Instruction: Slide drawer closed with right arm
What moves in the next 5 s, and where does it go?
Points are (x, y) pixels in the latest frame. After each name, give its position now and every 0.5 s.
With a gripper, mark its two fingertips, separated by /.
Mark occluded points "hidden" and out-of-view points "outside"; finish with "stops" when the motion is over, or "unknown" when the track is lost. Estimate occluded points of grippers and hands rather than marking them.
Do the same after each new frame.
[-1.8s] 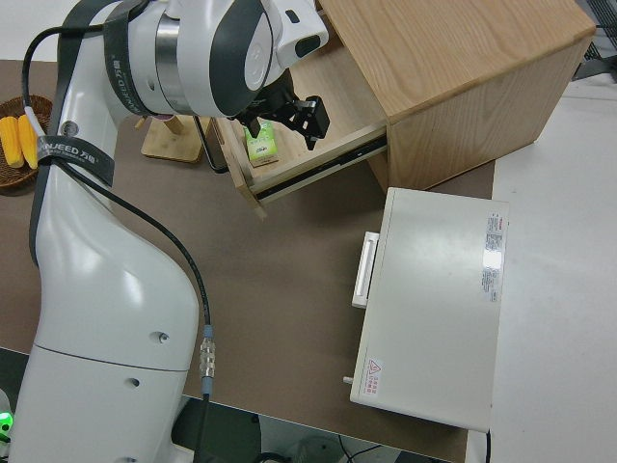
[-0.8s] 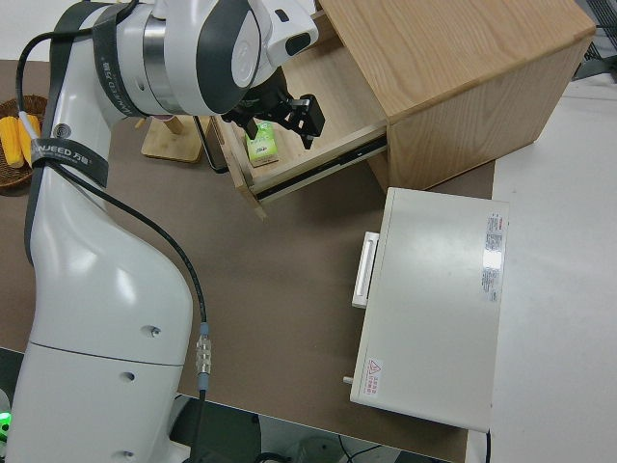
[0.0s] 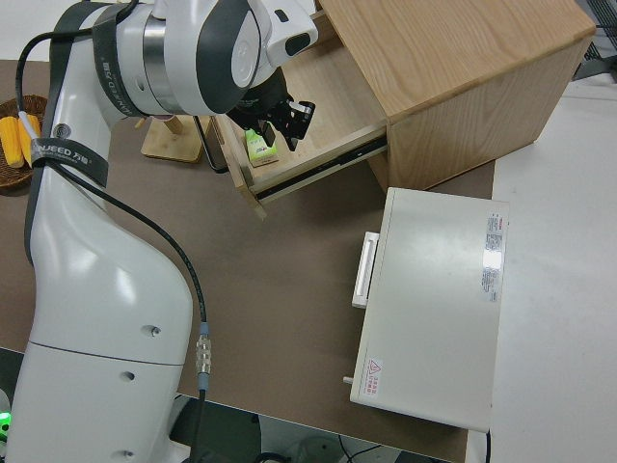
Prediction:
wooden drawer with black handle: (289, 108) (289, 108) (289, 108) (289, 108) (289, 108) (289, 108) (289, 108) (292, 107) (301, 102) (315, 96) (337, 86)
small green carton: (260, 143) (260, 143) (260, 143) (260, 143) (260, 143) (260, 143) (260, 143) (264, 141) (273, 137) (287, 131) (309, 121)
black robot gripper: (270, 146)/(292, 150) (278, 147)/(283, 148) (252, 148)/(255, 148) (223, 148)/(227, 148) (197, 149)/(201, 150) (193, 157)/(197, 157) (189, 165)/(193, 164) (192, 168)/(197, 166) (210, 158)/(215, 157) (229, 149)/(234, 148) (252, 141)/(257, 139)

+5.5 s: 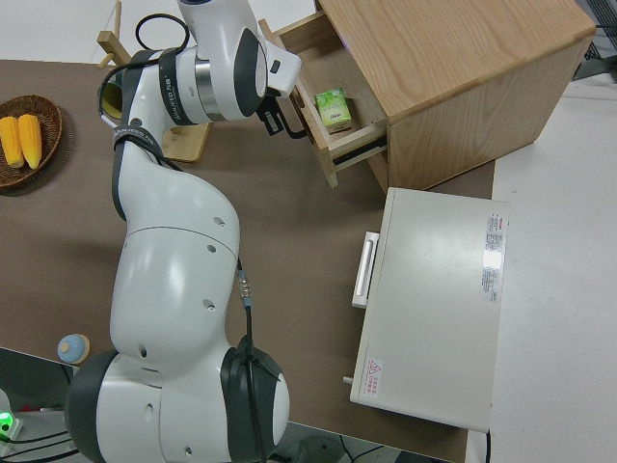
wooden drawer with black handle: (361, 75) (381, 66) (395, 59) (407, 54) (413, 51) stops
small green carton: (333, 110) (353, 101) hidden hidden hidden hidden hidden hidden hidden hidden hidden
black robot gripper: (276, 132)/(281, 130) (298, 130)/(303, 128) (314, 128)/(318, 126) (326, 127)/(331, 125) (331, 126)/(336, 124) (331, 124)/(336, 123) (299, 126)/(304, 123) (267, 127)/(272, 124) (251, 136)/(256, 134) (244, 149)/(248, 149) (236, 151)/(252, 153)

